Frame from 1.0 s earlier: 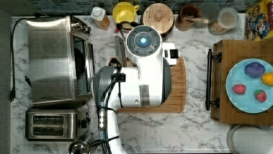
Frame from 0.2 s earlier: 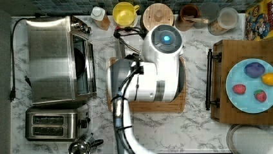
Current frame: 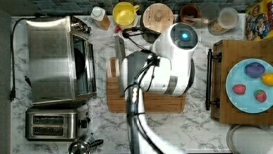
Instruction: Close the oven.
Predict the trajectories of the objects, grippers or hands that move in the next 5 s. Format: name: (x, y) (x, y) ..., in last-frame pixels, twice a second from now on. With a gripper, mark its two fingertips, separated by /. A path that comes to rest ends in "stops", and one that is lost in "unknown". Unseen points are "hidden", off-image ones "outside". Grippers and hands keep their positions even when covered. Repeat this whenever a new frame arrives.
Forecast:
glass toaster oven door: (109, 67) (109, 67) (109, 67) (109, 67) (109, 67) (109, 67) (109, 67) (109, 67) (106, 66) (100, 66) (91, 66)
gripper: (152, 64)/(148, 63) (150, 61)/(146, 61) (144, 61)/(141, 61) (137, 64)/(135, 64) (131, 68)/(128, 67) (128, 68)/(126, 68) (128, 68)/(125, 68) (127, 68)/(124, 67) (122, 66)/(119, 66) (108, 63)/(104, 64) (90, 60)/(86, 61)

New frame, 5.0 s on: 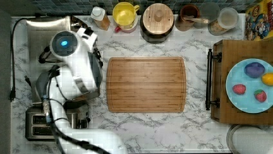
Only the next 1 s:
glass toaster oven door: (91, 66) (83, 66) (81, 66)
gripper: (90, 60)/(86, 61) (75, 61)/(71, 62) (71, 64)/(67, 65)

